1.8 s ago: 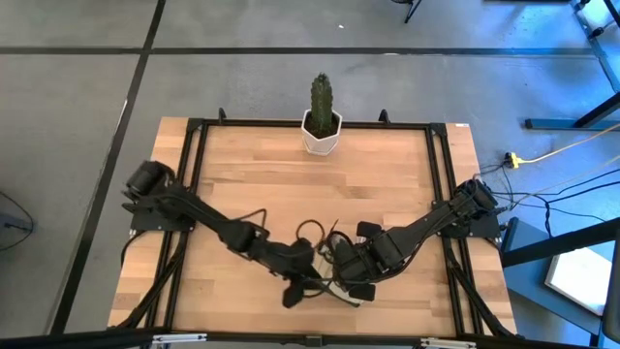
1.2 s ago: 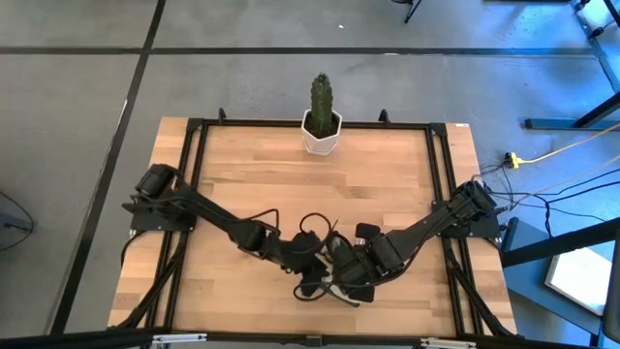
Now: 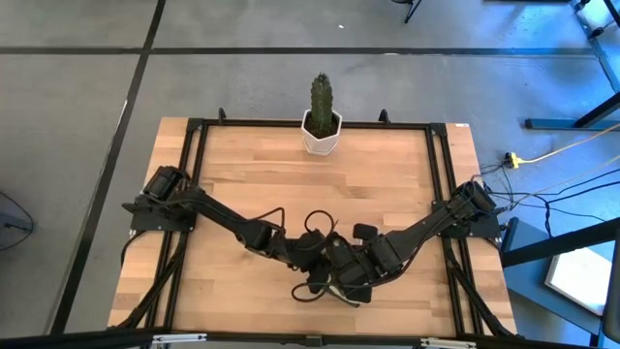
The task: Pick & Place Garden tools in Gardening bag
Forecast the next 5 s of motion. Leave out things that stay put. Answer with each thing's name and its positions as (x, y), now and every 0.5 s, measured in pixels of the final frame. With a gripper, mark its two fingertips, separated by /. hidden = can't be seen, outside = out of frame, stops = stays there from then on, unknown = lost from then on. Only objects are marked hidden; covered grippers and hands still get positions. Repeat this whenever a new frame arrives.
canvas gardening bag: (342, 272) (342, 273) (341, 274) (339, 280) (337, 283) (335, 285) stops
robot's left gripper: (334, 268)/(335, 270) (329, 283)/(329, 283) (322, 287)/(322, 287) (316, 287)/(316, 287) (310, 292)/(310, 293) (303, 288)/(303, 288) (298, 292)/(298, 292) (301, 290)/(301, 290) (311, 280)/(311, 280) stops
robot's right gripper: (353, 264)/(354, 261) (351, 264)/(351, 260) (351, 265)/(352, 256) (351, 273)/(351, 259) (344, 273)/(343, 259) (351, 267)/(353, 253) (369, 258)/(372, 246) (354, 269)/(357, 258) (347, 274)/(349, 262) (338, 267)/(340, 256) (332, 272)/(333, 260)

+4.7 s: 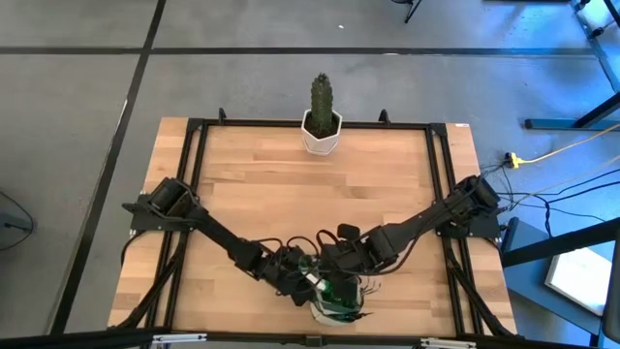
robot's left gripper: (310, 278)/(311, 279) (306, 273)/(307, 275) (298, 274)/(302, 280) (288, 265)/(295, 274) (287, 264)/(293, 274) (284, 264)/(290, 274) (267, 250)/(275, 259) (265, 234)/(273, 243) (268, 223)/(277, 231) (276, 212)/(286, 219) (301, 225)/(306, 233)
robot's right gripper: (333, 270)/(334, 258) (330, 272)/(331, 260) (328, 270)/(328, 258) (326, 268)/(326, 256) (326, 267)/(326, 255) (325, 259)/(325, 247) (325, 254)/(325, 242) (325, 256)/(328, 244) (339, 237)/(342, 225) (360, 230)/(361, 219) (366, 235)/(365, 224)

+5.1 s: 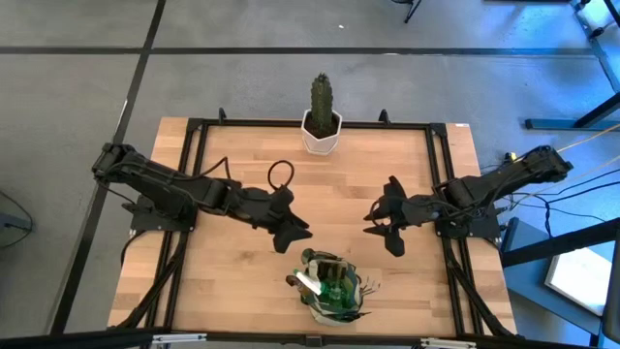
robot's left gripper: (308, 227)/(311, 235) (315, 259)/(316, 268) (318, 250)/(319, 259) (321, 239)/(323, 246) (318, 234)/(322, 241) (319, 229)/(322, 236) (320, 225)/(323, 232) (322, 216)/(322, 216) (304, 212)/(304, 212) (270, 205)/(270, 205) (254, 195)/(254, 195)
robot's right gripper: (364, 232)/(365, 221) (364, 229)/(365, 218) (374, 226)/(373, 217) (384, 209)/(383, 201) (388, 203)/(387, 196) (386, 199)/(386, 192) stops

